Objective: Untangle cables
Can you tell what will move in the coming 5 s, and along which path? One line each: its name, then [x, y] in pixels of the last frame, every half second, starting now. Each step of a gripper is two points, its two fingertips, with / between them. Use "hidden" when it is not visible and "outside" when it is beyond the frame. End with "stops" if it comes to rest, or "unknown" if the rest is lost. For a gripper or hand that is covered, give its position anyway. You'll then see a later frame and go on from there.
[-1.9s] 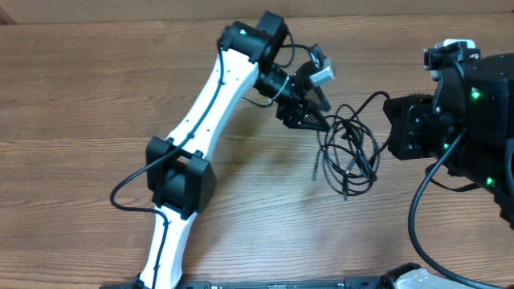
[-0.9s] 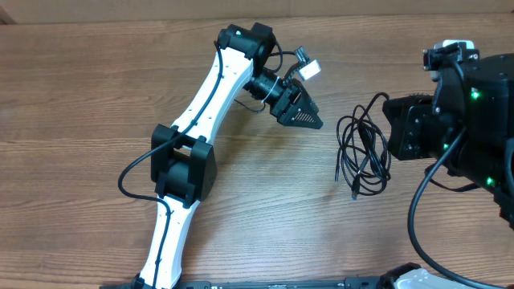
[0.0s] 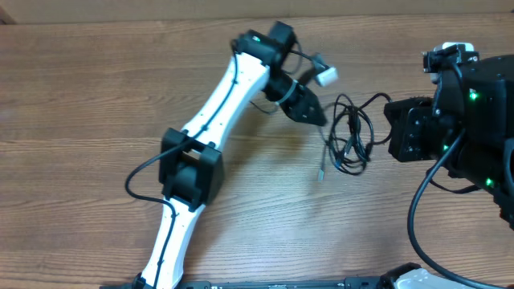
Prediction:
black cable: [353, 133] [325, 90] [313, 84] [213, 124] [170, 136] [235, 136] [294, 143] [292, 149] [283, 147] [284, 146] [287, 145]
black cable: [348, 140] [305, 98] [377, 84] [245, 155] [171, 168] [232, 155] [295, 150] [294, 153] [283, 151] stops
robot's left gripper: [327, 122]/[327, 122] [238, 82]/[238, 82] [177, 72]/[178, 72] [147, 79]/[147, 79] [149, 69]/[150, 69] [276, 39]/[276, 39] [192, 37]/[243, 43] [147, 78]/[204, 81] [125, 92]/[187, 95] [99, 111]/[167, 115] [164, 96]/[216, 112]
robot's right gripper: [388, 109]/[388, 109] [452, 79]/[452, 79] [503, 74]/[503, 74] outside [456, 95]/[456, 95] [381, 99]/[381, 99] [354, 95]/[382, 106] [302, 145]/[331, 156] [304, 145]/[310, 147] [303, 147]/[304, 147] [308, 79]/[310, 79]

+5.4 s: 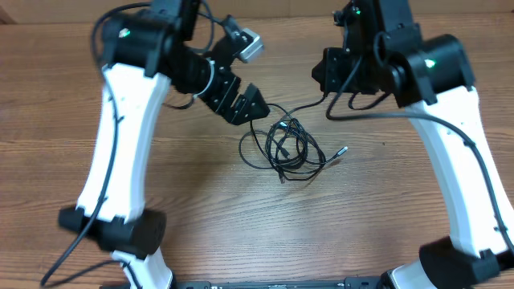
black cable: [289, 144] [292, 144] [292, 146] [296, 153] [261, 135] [282, 133] [295, 110] [289, 101] [302, 73] [313, 52] hidden
black cable: [285, 151] [283, 149] [283, 149] [277, 154] [237, 108] [270, 106] [288, 89] [280, 84] [295, 61] [309, 44] hidden
robot's left gripper: [243, 91]/[270, 113] [267, 97]/[295, 114] [261, 119]/[287, 130] [269, 147]/[269, 147] [247, 95]/[247, 95] [280, 89]/[280, 89] [302, 53]/[302, 53] [306, 37]/[306, 37] [307, 6]/[307, 6] outside [212, 35]/[213, 35]
robot's right gripper: [319, 75]/[321, 75] [353, 81]/[356, 81] [351, 89]/[354, 89] [363, 91]/[366, 90] [395, 65]/[440, 84] [317, 82]/[351, 67] [307, 87]/[336, 65] [285, 95]/[306, 73] [318, 63]/[318, 63] [374, 51]/[374, 51] [417, 51]/[417, 51]

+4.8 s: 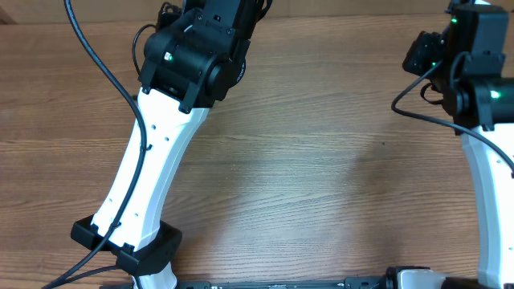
black cable: hidden hidden [296, 157] [300, 141] [302, 140] [308, 135] [304, 128] [304, 128] [304, 128] [304, 129] [300, 132]
black cable: hidden hidden [291, 161] [304, 144] [305, 144] [308, 138] [305, 132] [305, 132] [305, 132] [305, 133] [302, 136]
robot's left gripper: [173, 25]/[174, 25] [279, 82]/[279, 82] [272, 116]/[313, 124] [227, 66]/[279, 80] [223, 74]/[274, 87] [226, 96]/[274, 106] [232, 105]/[279, 116] [240, 109]/[286, 121] [253, 116]/[299, 133] stops
robot's right gripper: [420, 46]/[420, 46] [425, 53]/[425, 53] [415, 83]/[422, 86] [326, 116]/[343, 121] [314, 139]/[332, 141] [325, 129]/[329, 138] [318, 107]/[319, 127] [331, 110]/[334, 129] [335, 112]/[338, 130] [325, 112]/[329, 131] [325, 126]/[325, 126]

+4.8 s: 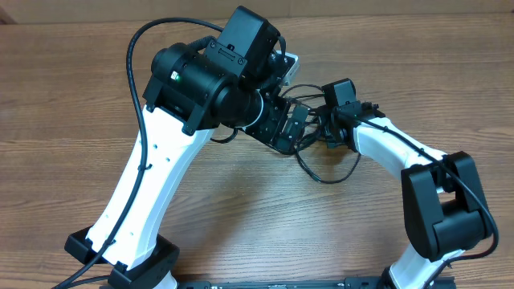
black cable: [304, 130] [296, 134] [312, 108] [330, 143] [339, 161] [344, 162] [349, 177] [352, 183] [351, 183] [348, 182] [338, 164]
black cable: [305, 134] [297, 138] [307, 113] [320, 158] [326, 185] [328, 189] [342, 198] [347, 202] [346, 203] [341, 204] [326, 185]
robot's left gripper: [255, 117]/[301, 135] [250, 114]/[296, 132] [235, 97]/[283, 116] [294, 86]/[326, 121] [305, 121]/[326, 148] [304, 129]/[325, 152] [287, 123]/[314, 142] [240, 63]/[282, 90] [236, 72]/[278, 97] stops
robot's right gripper: [327, 123]/[327, 123] [310, 121]/[310, 121] [327, 81]/[327, 81] [363, 104]/[363, 104] [374, 101]/[374, 101] [487, 62]/[487, 62] [411, 98]/[464, 112] [372, 151]/[415, 159] [363, 154]/[397, 169] [382, 162]/[405, 178] [371, 170]/[371, 170]

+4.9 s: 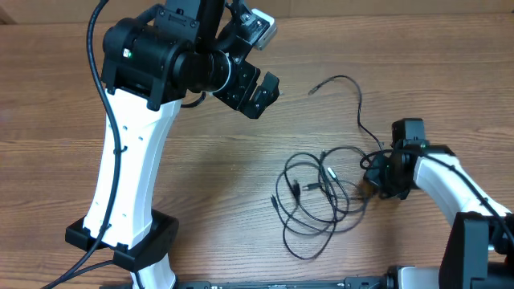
black cable: [331, 178] [368, 108] [384, 116] [309, 133] [289, 136] [286, 136] [286, 136] [287, 136] [271, 131] [243, 123] [216, 114]
black cable: [316, 201] [363, 122] [371, 149] [285, 160] [283, 157] [279, 157] [279, 157] [281, 158] [264, 157] [235, 153] [207, 149]
robot's left gripper: [234, 71]/[275, 97] [237, 94]/[272, 119] [238, 101]/[271, 124] [216, 99]/[252, 119] [247, 99]/[273, 123] [259, 106]/[284, 134] [265, 102]/[283, 116] [272, 131]/[272, 131] [247, 81]/[247, 82] [181, 47]/[181, 47] outside
robot's right gripper: [373, 181]/[373, 181] [411, 58]/[411, 58] [407, 46]/[407, 46] [381, 66]/[381, 66] [376, 51]/[376, 51] [364, 64]/[401, 67] [366, 73]/[403, 76] [365, 76]/[403, 79] [362, 74]/[401, 77] [303, 109]/[326, 96] [253, 146]/[267, 116]

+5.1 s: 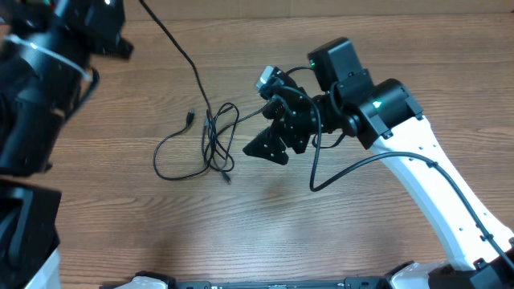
black cable: [210, 112] [210, 115] [210, 116] [244, 125] [301, 138] stops
black cable: [201, 149] [201, 153] [201, 154] [226, 151] [269, 144] stops
robot's left gripper: outside outside outside [106, 25]/[175, 25] [180, 56]/[228, 70] [179, 52]/[228, 67] [170, 73]/[220, 87] [169, 80]/[218, 94] [170, 85]/[219, 98] [173, 95]/[220, 106] [173, 95]/[220, 106]
robot's right gripper: [248, 148]/[264, 117] [228, 126]/[241, 86] [185, 105]/[187, 96] [280, 18]/[280, 18] outside [302, 76]/[344, 81] [301, 136]/[337, 135] [291, 147]/[321, 153] [299, 150]/[317, 153] [308, 156]/[308, 156] [310, 93]/[310, 93]

